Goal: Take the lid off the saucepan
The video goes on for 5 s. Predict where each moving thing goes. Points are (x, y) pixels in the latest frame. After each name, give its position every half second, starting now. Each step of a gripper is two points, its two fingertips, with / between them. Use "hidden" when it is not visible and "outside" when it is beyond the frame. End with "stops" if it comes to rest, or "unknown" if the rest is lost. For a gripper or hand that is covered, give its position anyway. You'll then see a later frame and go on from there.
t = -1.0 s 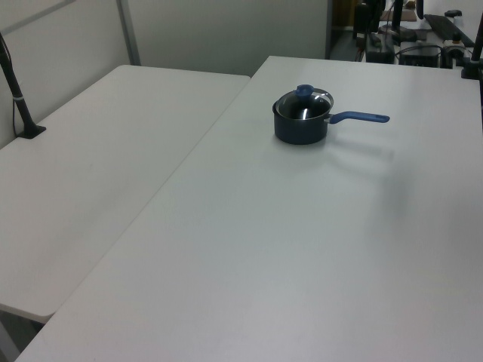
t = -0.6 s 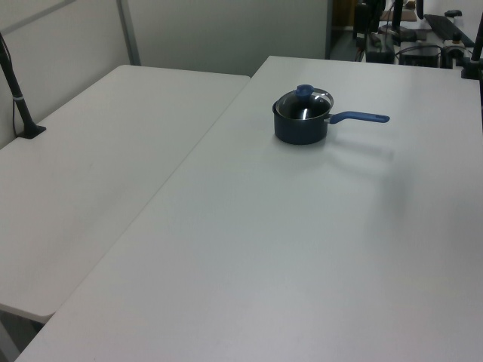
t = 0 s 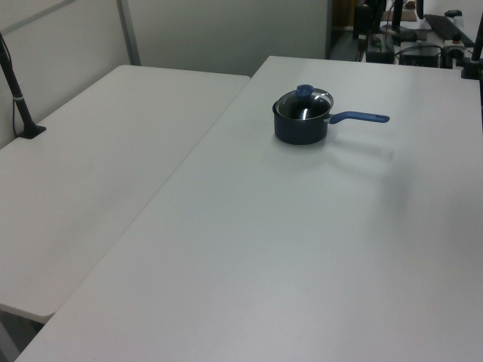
glass lid with blue knob: (304, 103) (304, 103) (304, 103) (304, 103) (304, 103) (305, 103) (304, 98) (329, 84) (364, 134) (360, 160) (337, 184)
gripper: (374, 34)/(363, 48) (356, 47)/(344, 62) (323, 71)/(302, 82) (314, 81)/(293, 90) (313, 86)/(294, 95) (311, 89)/(296, 98) (310, 85)/(295, 93) (332, 67)/(319, 77) (364, 118)/(359, 129) (355, 148)/(354, 159) (337, 169)/(332, 180)

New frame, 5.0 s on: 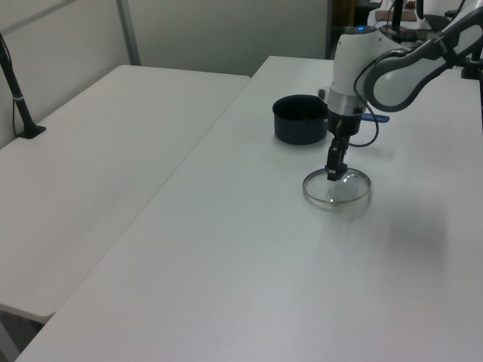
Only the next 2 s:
gripper: (338, 169)/(332, 180) (337, 144)/(324, 158) (379, 47)/(360, 57) (383, 27)/(371, 39) (379, 29)/(370, 42)

